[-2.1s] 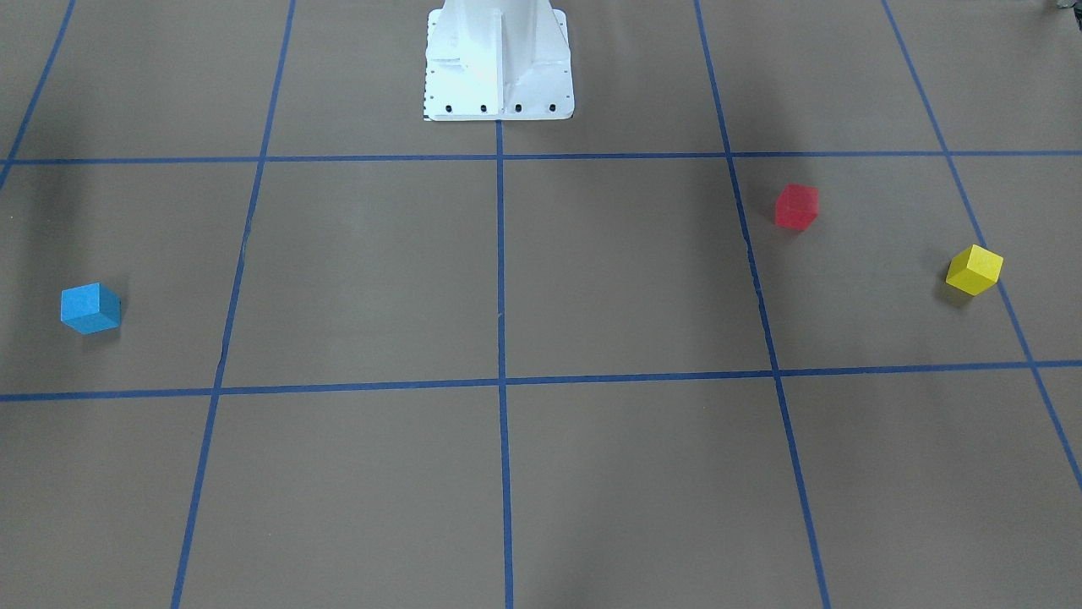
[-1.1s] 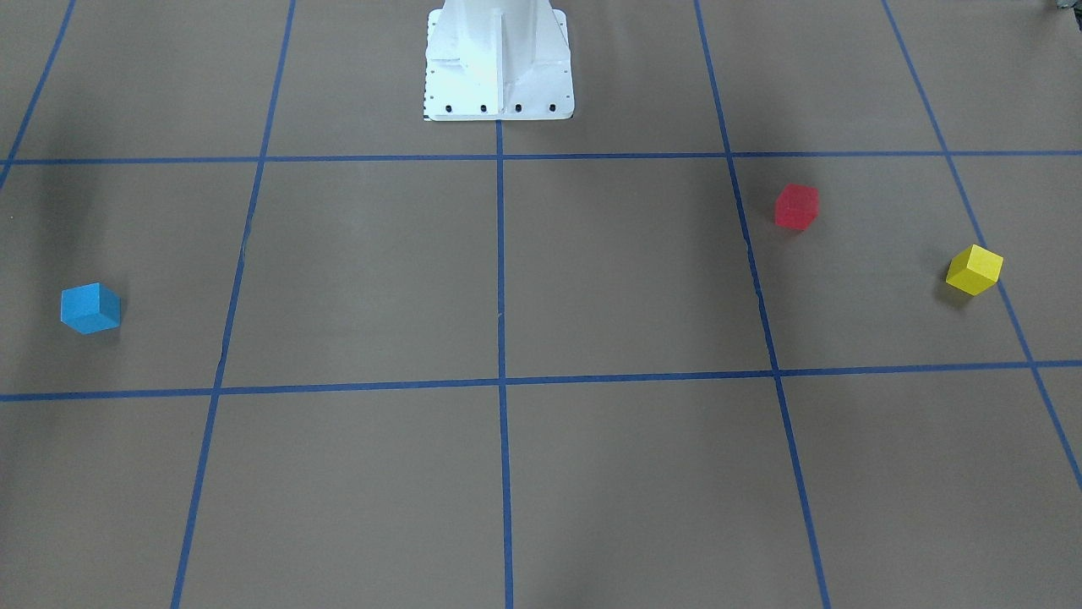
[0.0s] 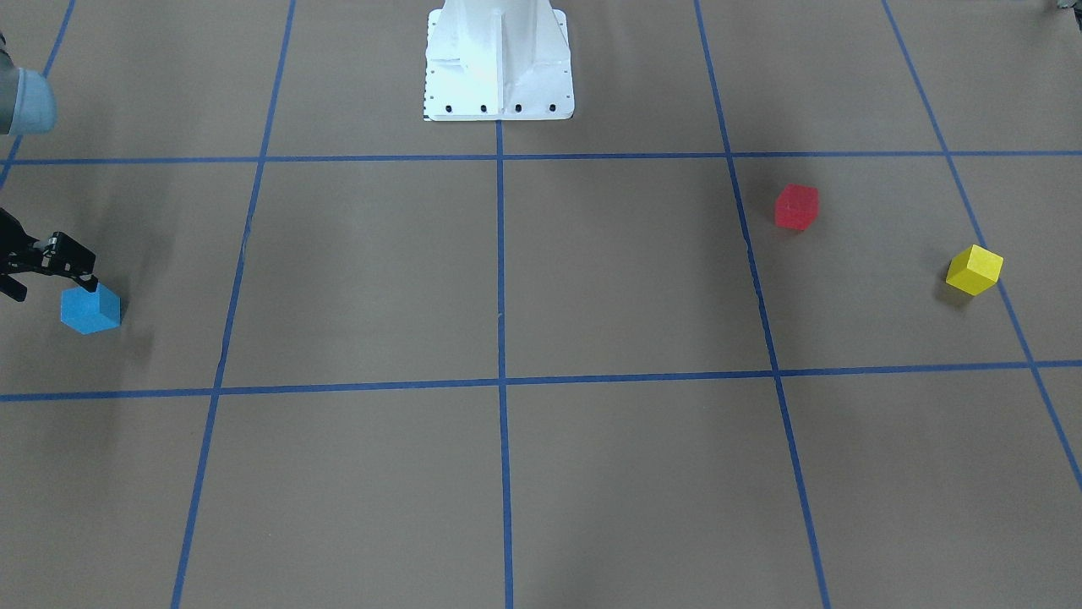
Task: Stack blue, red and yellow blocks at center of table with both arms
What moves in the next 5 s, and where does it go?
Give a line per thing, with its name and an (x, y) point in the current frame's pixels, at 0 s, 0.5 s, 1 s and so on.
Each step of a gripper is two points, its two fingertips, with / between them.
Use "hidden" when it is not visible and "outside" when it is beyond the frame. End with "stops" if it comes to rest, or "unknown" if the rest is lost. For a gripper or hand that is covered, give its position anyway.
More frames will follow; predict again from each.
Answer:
blue block: (90, 308) (96, 308) (106, 310) (172, 346) (287, 336) (404, 325) (496, 316) (499, 314) stops
robot's left gripper: outside outside outside outside outside outside outside outside outside (1029, 262)/(964, 242) (887, 256)/(829, 242)
robot's right gripper: (90, 297)/(22, 306) (116, 302)/(54, 313) (124, 312)/(86, 320) (189, 343)/(150, 355) (315, 341)/(277, 349) (464, 331)/(428, 333) (519, 314)/(484, 315) (523, 315)/(482, 315) (485, 357)/(416, 357) (250, 397)/(165, 409) (10, 363)/outside

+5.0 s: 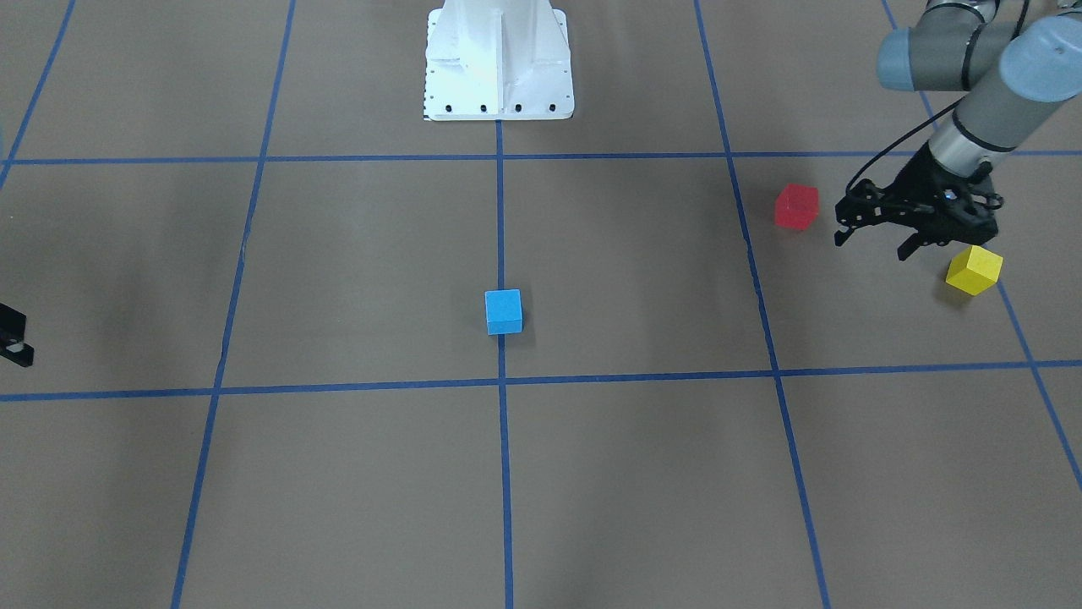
red block: (796, 206) (796, 206) (796, 206) (781, 208) (720, 213) (658, 219) (588, 245) (516, 277) (504, 288) (504, 295) (504, 298)
robot's left gripper: (897, 258)/(838, 245) (833, 230)/(779, 217) (825, 222)/(773, 210) (808, 219)/(778, 212) (771, 208)/(738, 202) (646, 234)/(609, 234) (536, 271)/(498, 276) (516, 292)/(479, 294) (519, 306)/(482, 307) stops
robot's right gripper: (23, 369)/outside outside outside outside outside outside outside outside stops

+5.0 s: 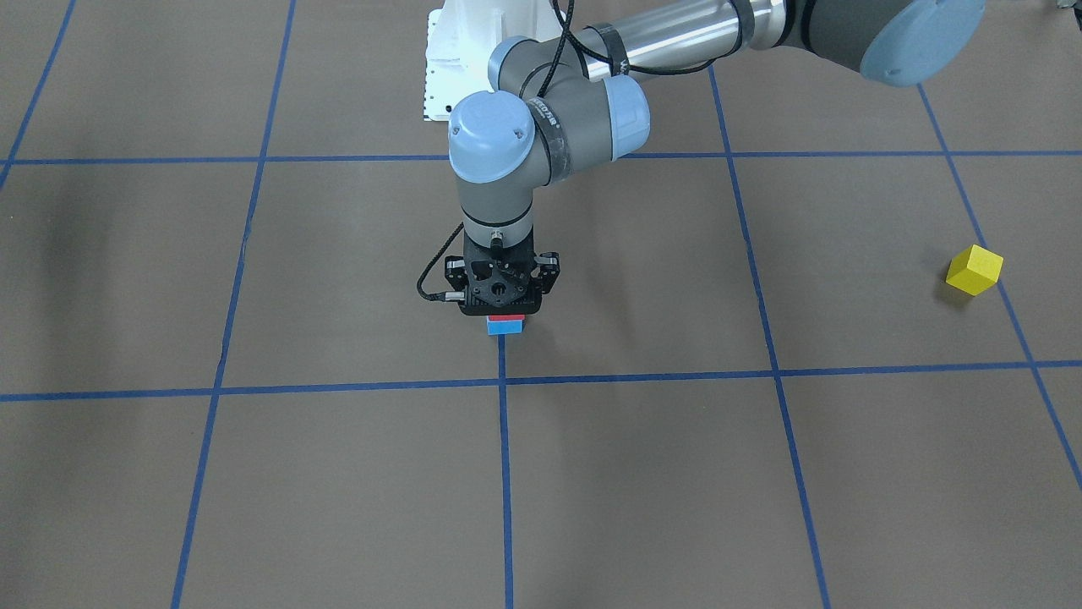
yellow block: (974, 269) (974, 269) (974, 269) (974, 269) (974, 269) (974, 269) (974, 269) (974, 269) (963, 275) (944, 285) (913, 295)
robot's left gripper: (523, 310)/(486, 311) (521, 312)/(485, 313) (533, 309)/(475, 311) (565, 307)/(499, 305) (768, 307)/(701, 292) (969, 293)/(906, 269) (1011, 270)/(956, 244) (1003, 271)/(950, 245) (993, 283)/(947, 262) (974, 285)/(944, 270) (936, 308)/(901, 299)

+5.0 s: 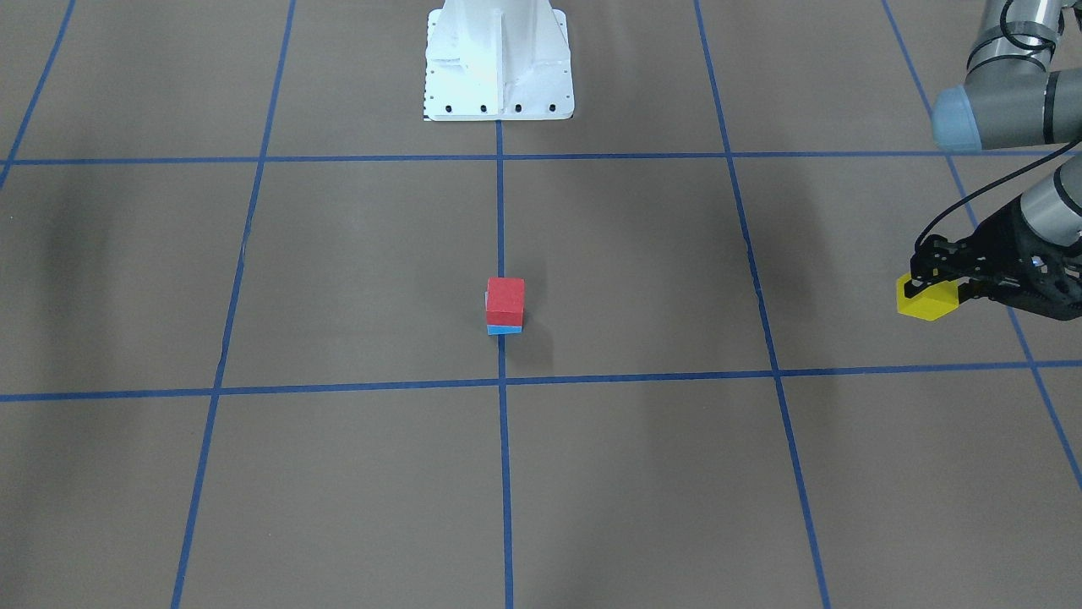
yellow block: (926, 294) (770, 302) (652, 290) (539, 275) (503, 273) stops
robot's left gripper: (943, 306)/(908, 296) (798, 312)/(760, 309) (602, 287)/(562, 289) (526, 281)/(486, 284) (516, 284)/(478, 285) (521, 291)/(483, 290) (522, 292)/(484, 292) (522, 292)/(483, 292) (529, 290)/(476, 289) (589, 291)/(519, 286) (822, 280)/(750, 260)

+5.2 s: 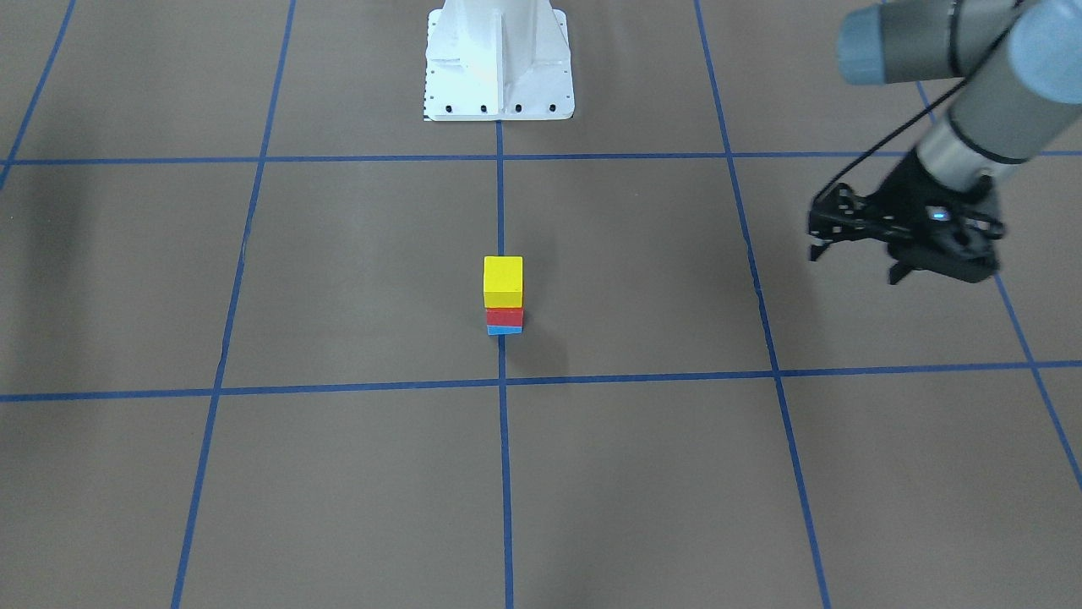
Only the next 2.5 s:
robot's left gripper: (941, 277)/(867, 255) outside/(1039, 216) outside outside outside outside

